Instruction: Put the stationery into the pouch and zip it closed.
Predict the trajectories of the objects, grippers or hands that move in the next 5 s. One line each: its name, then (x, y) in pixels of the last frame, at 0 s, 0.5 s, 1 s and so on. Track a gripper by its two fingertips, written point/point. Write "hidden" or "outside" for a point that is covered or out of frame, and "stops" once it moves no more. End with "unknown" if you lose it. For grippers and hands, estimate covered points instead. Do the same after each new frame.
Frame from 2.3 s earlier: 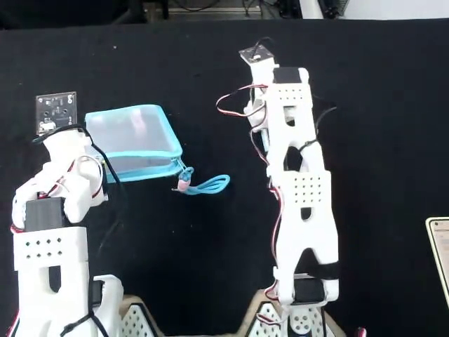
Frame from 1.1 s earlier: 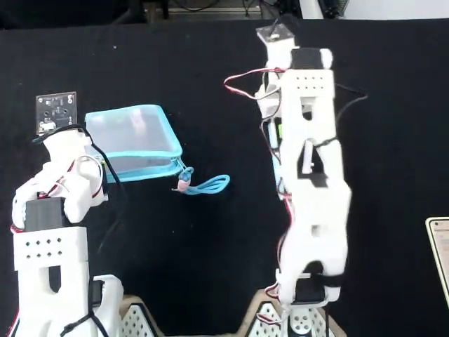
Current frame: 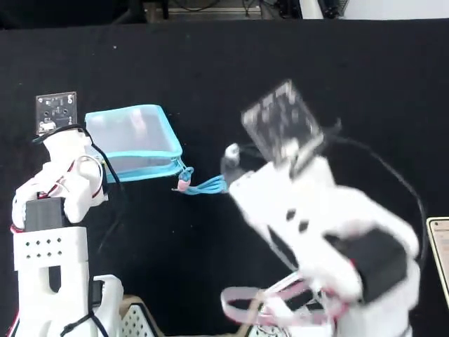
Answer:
light blue pen: (234, 163) (195, 164) (156, 164) (148, 163) (139, 155) (131, 136) stops
right gripper: (225, 154)/(236, 147) (193, 163)/(204, 153) (161, 171)/(171, 159) (152, 171)/(162, 161) (144, 175)/(157, 159) (185, 167)/(212, 144) (277, 135)/(306, 131) (279, 137)/(302, 135) (274, 138)/(295, 137) (279, 139)/(291, 138) (279, 134)/(287, 133)

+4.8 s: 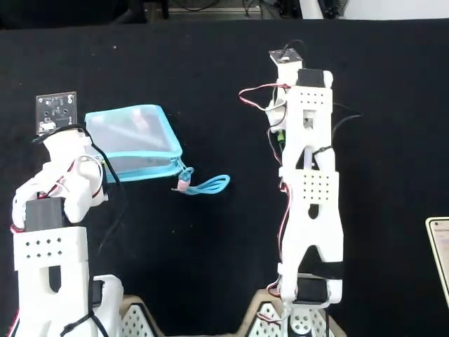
green and black pen: (287, 168) (288, 165) (286, 173) (246, 183) (199, 183) (163, 167) (158, 155) (153, 156) (136, 160) (127, 137) (126, 136)
right gripper: (279, 138)/(286, 138) (281, 128)/(288, 127) (276, 126)/(284, 125) (232, 143)/(243, 139) (188, 158)/(200, 148) (160, 155)/(170, 144) (159, 145)/(169, 134) (160, 158)/(170, 146) (152, 188)/(162, 169) (173, 185)/(187, 165) (247, 158)/(266, 149)

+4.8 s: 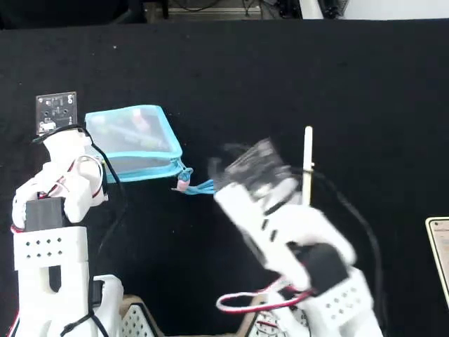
white pen: (307, 168) (307, 168) (307, 168) (307, 168) (303, 168) (298, 171) (285, 163) (260, 159) (249, 162) (208, 168) (173, 170)
right gripper: (210, 160)/(226, 146) (302, 156)/(327, 154) (303, 142)/(323, 143) (300, 138)/(319, 140) (300, 138)/(309, 139) (295, 129)/(304, 130) (284, 121)/(293, 121) (263, 133)/(273, 131) (254, 150)/(267, 143) (211, 159)/(223, 149) (175, 162)/(185, 151)

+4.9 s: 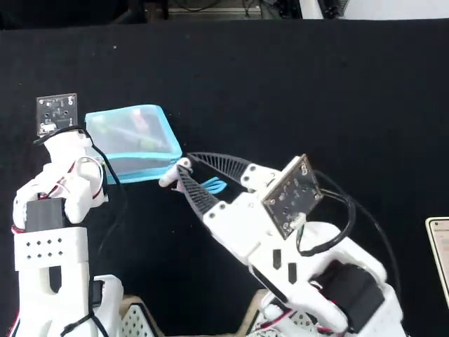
white pen: (175, 173) (165, 157) (149, 150) (133, 143) (123, 139) stops
right gripper: (177, 166)/(187, 154) (167, 147)/(177, 136) (158, 166)/(170, 151) (150, 184)/(163, 165) (156, 194)/(174, 172) (173, 192)/(198, 166) (174, 188)/(199, 163) (171, 187)/(195, 168) (169, 185)/(186, 173) (170, 185)/(178, 180) (169, 191)/(185, 176)

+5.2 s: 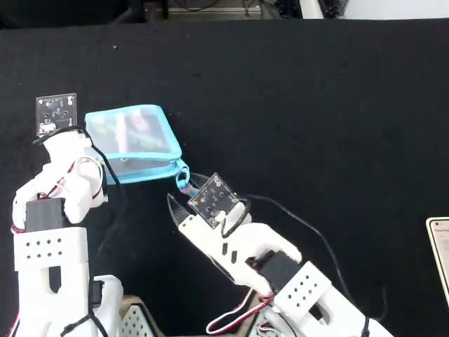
right gripper: (168, 194)/(189, 173) (178, 184)/(199, 168) (172, 190)/(196, 167) (170, 185)/(193, 167) (177, 178)/(194, 166) (203, 176)/(212, 169) (201, 182)/(208, 176) (190, 179)/(202, 171) (181, 175)/(195, 163) (179, 176)/(188, 165) (178, 176)/(186, 166)

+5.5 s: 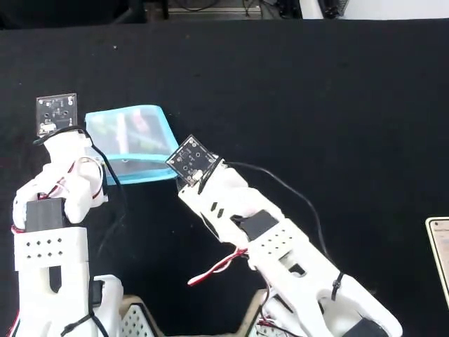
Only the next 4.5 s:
blue-edged mesh pouch: (134, 145) (134, 145) (134, 145) (132, 143) (130, 146) (128, 140) (127, 131) (135, 129) (138, 147) (121, 147)
green and black pen: (126, 138) (126, 138) (126, 138) (125, 136) (125, 147) hidden hidden hidden hidden hidden
left gripper: (98, 162)/(102, 164) (98, 162)/(102, 164) (98, 162)/(102, 164) (96, 161)/(101, 162) (91, 157)/(96, 158) (88, 140)/(93, 141) (85, 119)/(90, 120) (97, 112)/(102, 114) (95, 133)/(100, 135) (69, 129)/(74, 131)
right gripper: (177, 176)/(184, 166) (177, 175)/(183, 167) (177, 174)/(182, 168) (175, 163)/(179, 157) (177, 159)/(181, 153) (172, 148)/(180, 138) (165, 135)/(179, 120) (170, 135)/(186, 117) (184, 160)/(196, 142) (178, 176)/(192, 154)

